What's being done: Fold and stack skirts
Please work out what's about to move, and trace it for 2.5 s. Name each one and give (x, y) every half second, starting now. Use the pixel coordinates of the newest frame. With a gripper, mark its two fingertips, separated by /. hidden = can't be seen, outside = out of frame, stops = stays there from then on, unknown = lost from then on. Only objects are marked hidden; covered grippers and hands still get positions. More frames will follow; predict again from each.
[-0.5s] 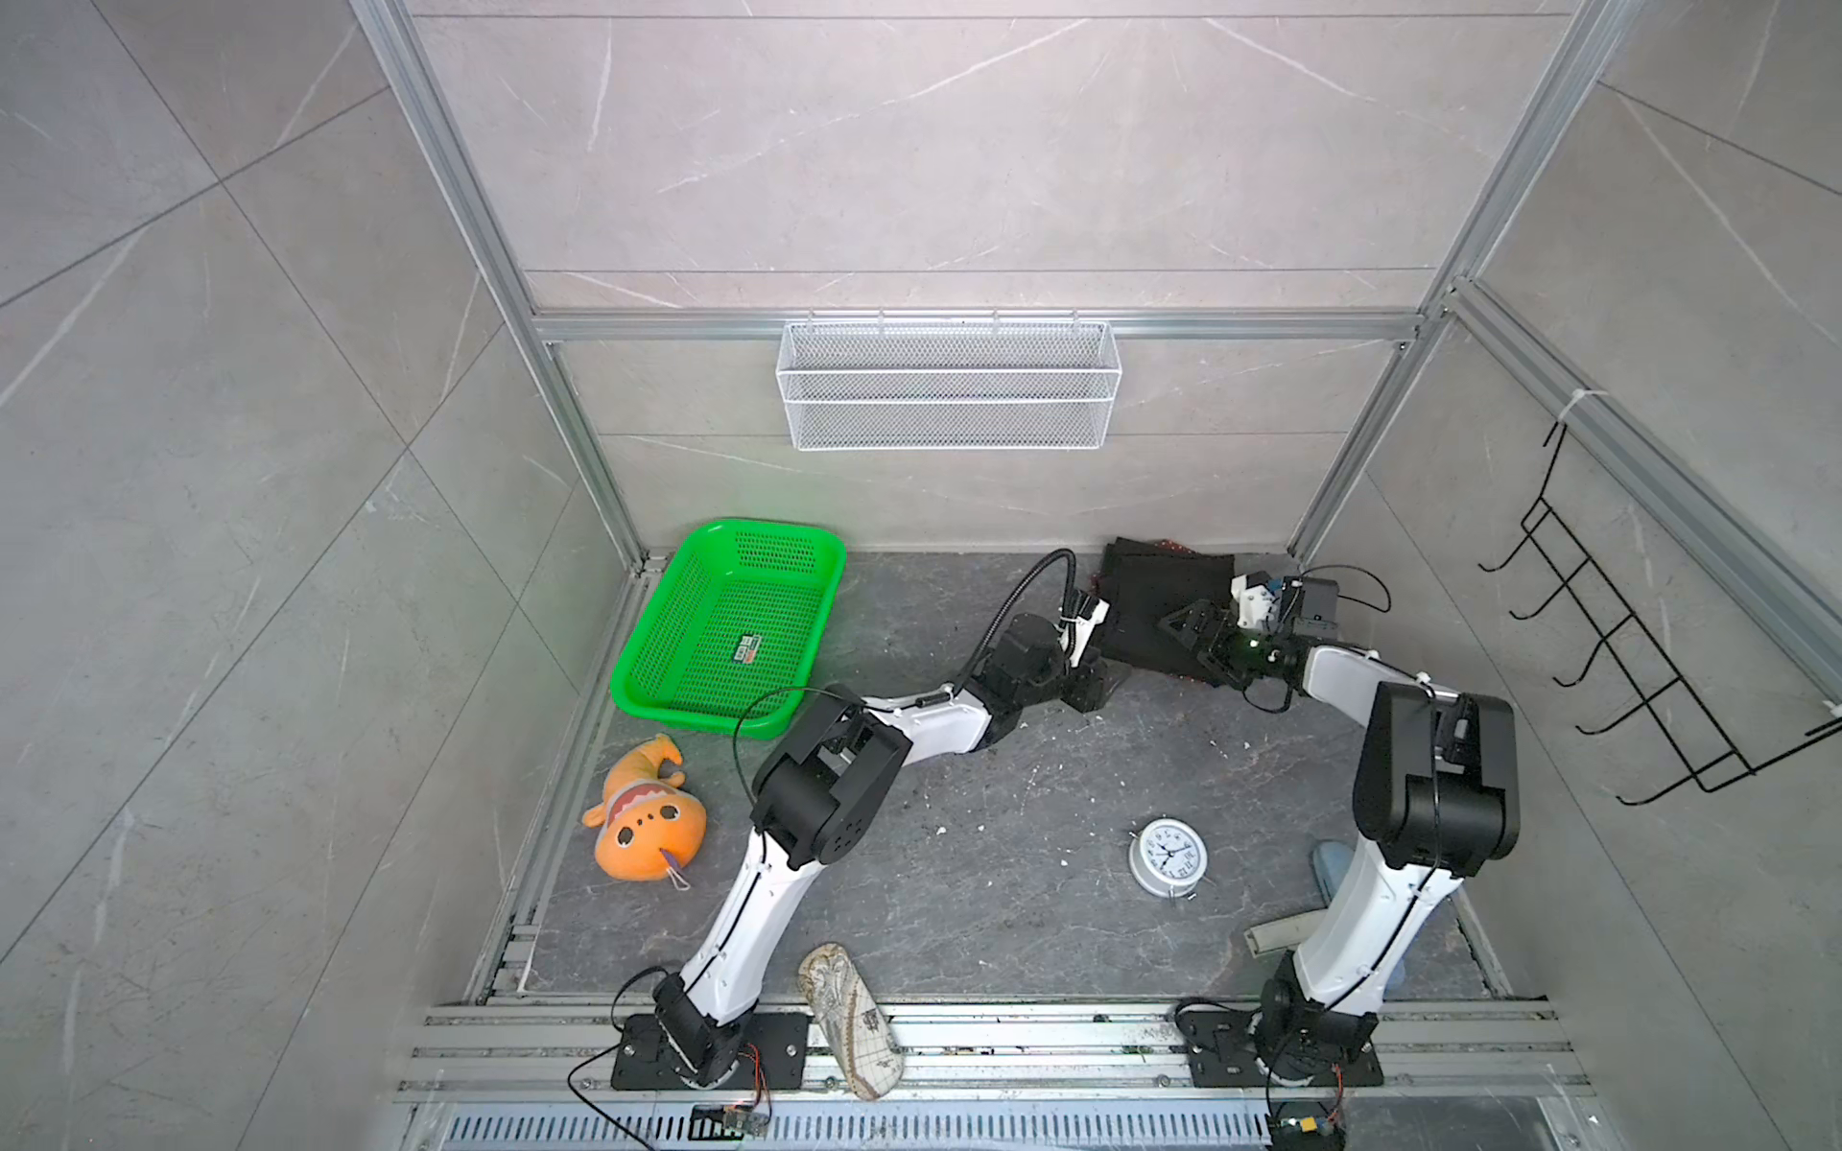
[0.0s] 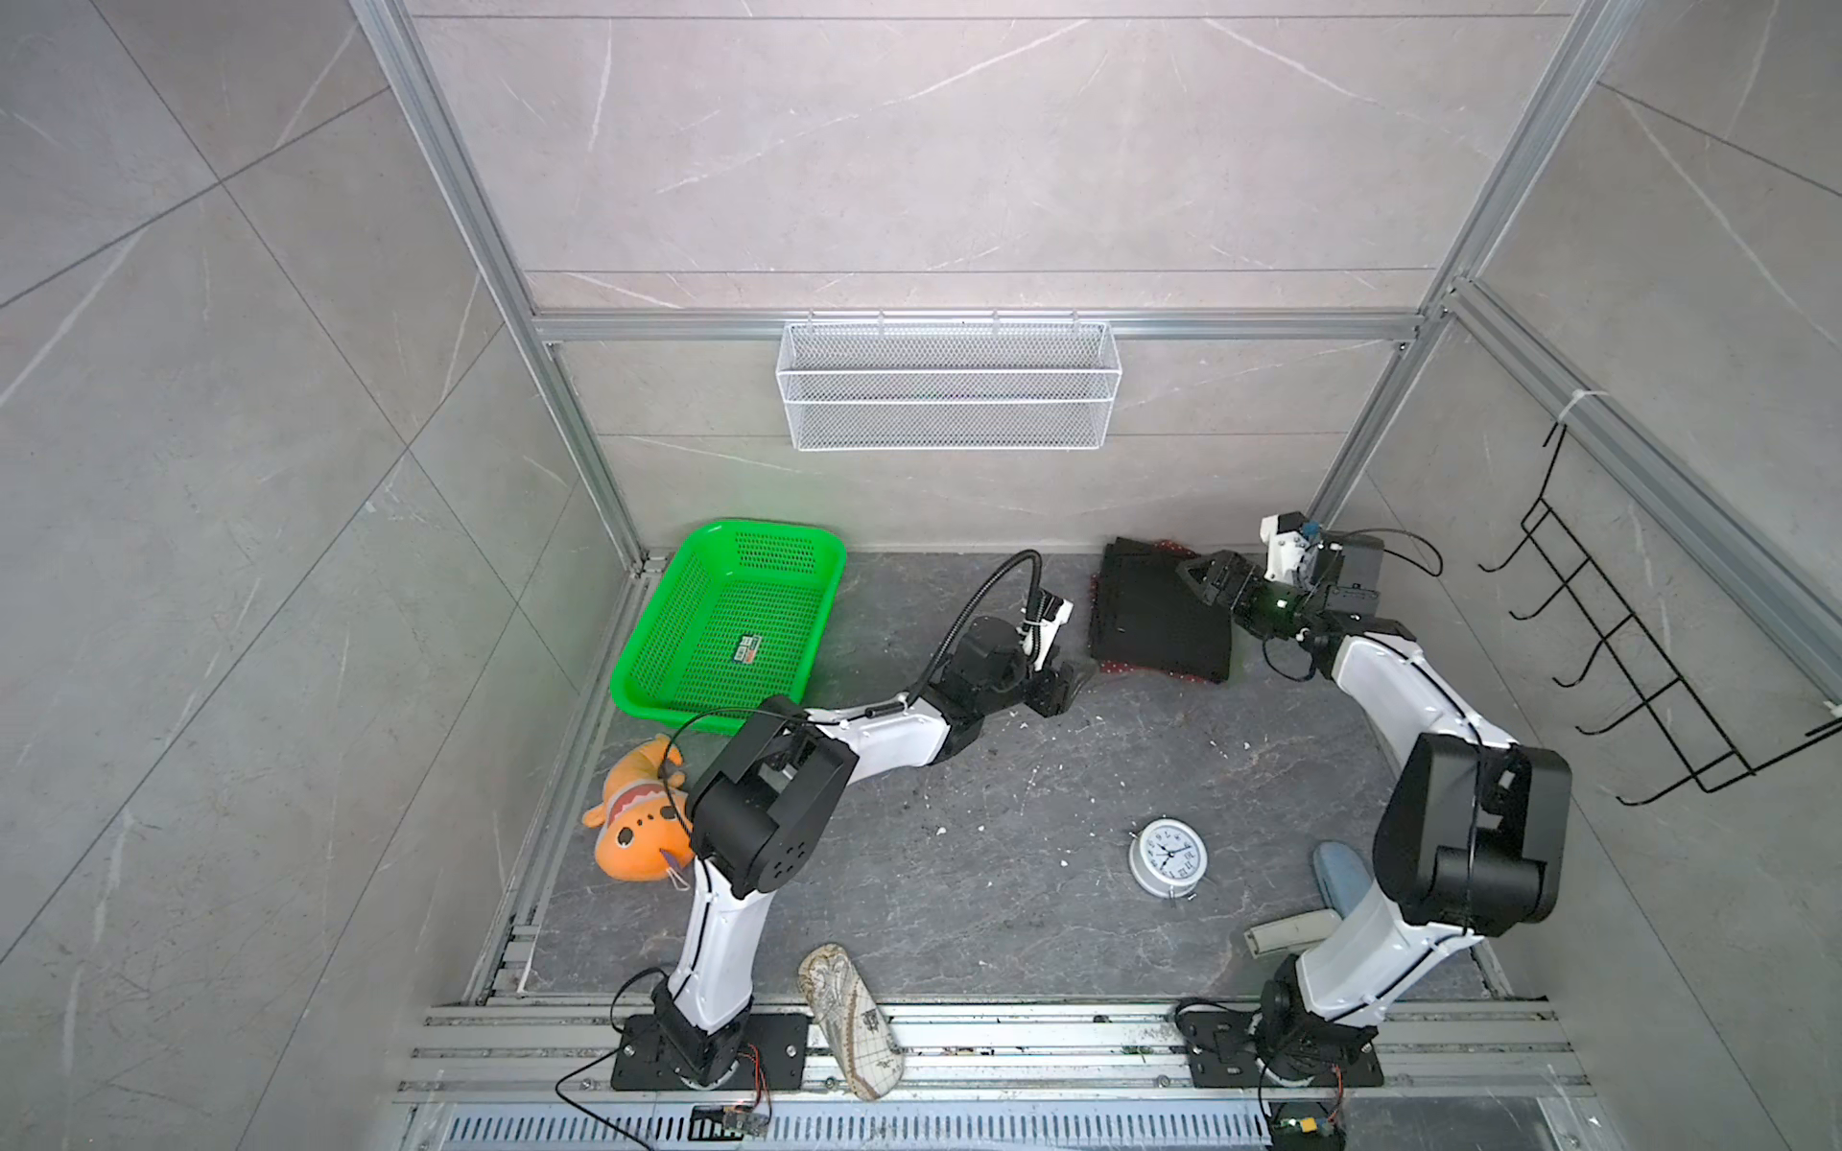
robot's left gripper: (1061, 650)/(1093, 668) (919, 657)/(980, 683) (765, 722)/(834, 731) (717, 724)/(787, 725) (706, 733)/(771, 732) (698, 725)/(765, 719)
robot's right gripper: (1178, 569)/(1217, 596) (1184, 623)/(1245, 641) (1174, 704)/(1245, 714) stops

